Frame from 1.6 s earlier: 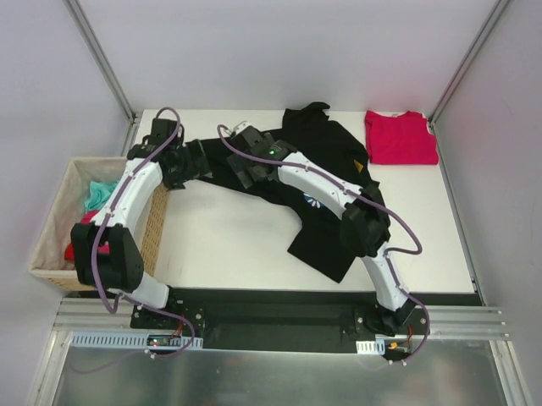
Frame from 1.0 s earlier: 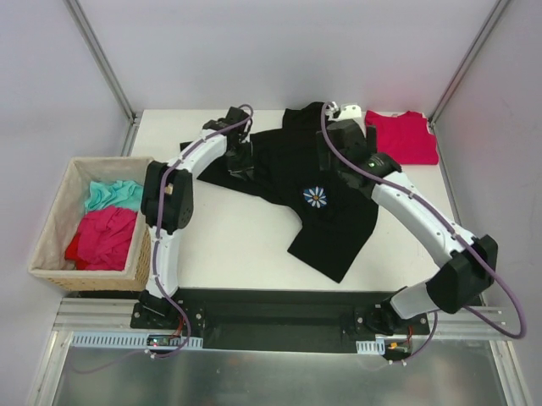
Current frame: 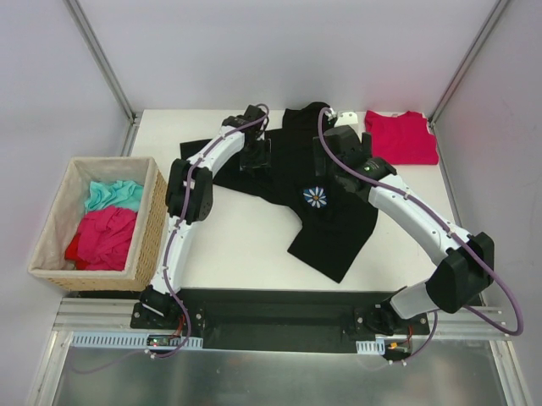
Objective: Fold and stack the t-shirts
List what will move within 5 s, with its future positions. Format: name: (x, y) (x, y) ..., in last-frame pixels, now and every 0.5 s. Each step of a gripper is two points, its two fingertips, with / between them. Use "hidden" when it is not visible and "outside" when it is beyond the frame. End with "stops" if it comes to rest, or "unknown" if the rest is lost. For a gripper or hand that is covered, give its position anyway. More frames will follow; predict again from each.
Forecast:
robot's left gripper: (256, 175)/(269, 174) (253, 173)/(263, 172) (246, 169)/(257, 168) (249, 172)/(261, 170) (255, 169)/(267, 166) (256, 173)/(267, 171) (252, 173)/(262, 171) (256, 172)/(266, 170) (261, 171)/(262, 171) (259, 174)/(260, 174) (246, 168)/(247, 167)
robot's right gripper: (325, 162)/(357, 159) (323, 162)/(355, 159) (320, 165)/(351, 161) (320, 165)/(351, 161) (319, 165)/(351, 161) (319, 165)/(351, 161) stops

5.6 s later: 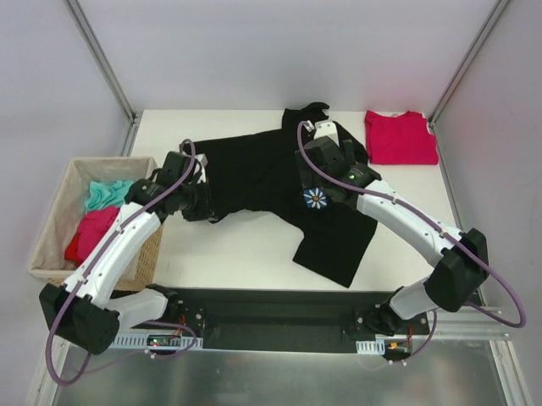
black t-shirt with daisy print: (292, 186) (283, 193) (280, 195) (280, 195) (280, 195) (280, 195) (280, 195) (280, 195) (280, 195) (284, 201) (295, 210)
robot's left gripper: (216, 216)/(217, 216) (202, 251)/(203, 250) (182, 258)/(213, 250) (192, 212)/(223, 204) (195, 210)/(226, 203) (196, 210)/(227, 202) (199, 209)/(230, 202) stops
robot's right gripper: (311, 173)/(342, 167) (312, 180)/(343, 172) (317, 190)/(349, 181) (329, 241)/(358, 233) (324, 253)/(352, 247) (330, 261)/(360, 259) (346, 256)/(377, 258) (332, 220)/(361, 224) (316, 229)/(343, 233) (323, 229)/(347, 238) (350, 238)/(374, 253)

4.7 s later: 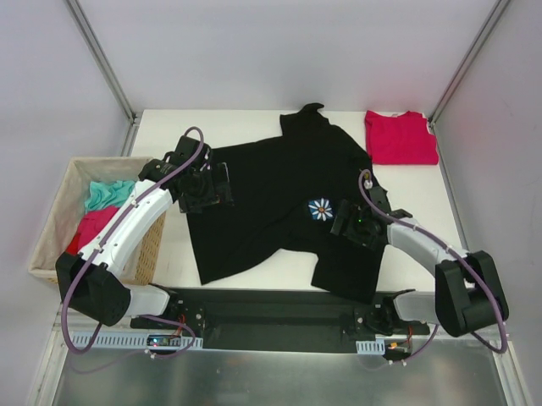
black t-shirt with daisy print: (286, 203) (297, 212) (300, 215) (300, 215) (300, 215) (300, 215) (300, 215) (300, 215) (293, 211) (279, 201) (275, 198)
robot's left gripper: (202, 209)/(233, 202) (203, 210)/(233, 203) (206, 210)/(236, 204) (205, 211)/(235, 204) (205, 211)/(235, 205) (205, 202)/(235, 196) (209, 210)/(235, 200) (213, 210)/(239, 200) (203, 206)/(229, 197) (194, 181)/(219, 173) (200, 172)/(224, 162)
robot's right gripper: (329, 233)/(353, 244) (354, 241)/(379, 255) (330, 180)/(359, 182) (349, 180)/(377, 184) (349, 185)/(376, 187) (349, 184)/(376, 185) (329, 156)/(357, 153) (334, 153)/(362, 150) (335, 153)/(363, 151) (336, 150)/(365, 148) (332, 153)/(361, 150)

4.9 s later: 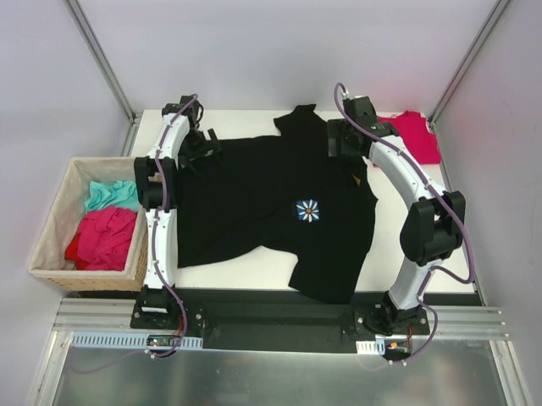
black t-shirt with daisy print: (275, 198) (275, 198) (275, 198) (275, 198) (275, 198) (280, 195) (286, 190) (286, 190) (285, 187) (280, 182) (272, 178)
robot's left gripper: (198, 173)/(222, 163) (191, 174)/(220, 165) (188, 185)/(217, 177) (188, 185)/(218, 177) (188, 185)/(218, 176) (188, 185)/(218, 176) (197, 194)/(226, 187) (209, 219)/(237, 214) (212, 217)/(239, 212) (198, 189)/(223, 180) (189, 186)/(215, 177)
robot's right gripper: (335, 151)/(364, 149) (319, 173)/(345, 169) (321, 198)/(348, 196) (324, 197)/(351, 198) (325, 197)/(351, 199) (329, 180)/(354, 184) (338, 173)/(363, 179) (310, 184)/(337, 183) (314, 191)/(341, 190) stops

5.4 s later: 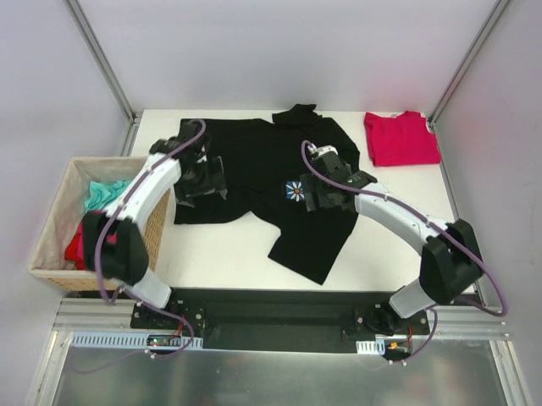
robot's left gripper: (192, 204)/(222, 197) (177, 219)/(207, 209) (170, 215)/(201, 205) (170, 219)/(201, 210) stops
robot's right gripper: (312, 203)/(341, 196) (303, 251)/(329, 238) (307, 285)/(330, 270) (314, 291)/(329, 277) (321, 275)/(330, 266) (319, 293)/(327, 282) (315, 296)/(322, 285) (315, 287)/(322, 277) (317, 284)/(322, 276) (319, 283)/(321, 280) (321, 282)/(321, 282)

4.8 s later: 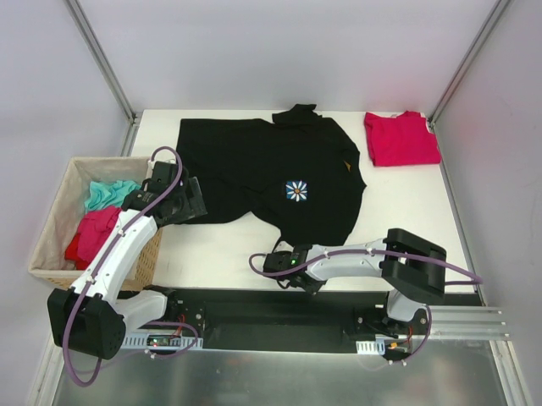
robot's left gripper: (171, 219)/(201, 211) (176, 219)/(200, 212) (162, 230)/(184, 227) (174, 217)/(189, 214) (176, 222)/(191, 218) (169, 224)/(183, 221) (164, 225)/(177, 224) (173, 216)/(185, 215) (175, 225)/(185, 223) (181, 226)/(182, 226) (179, 212)/(180, 212)

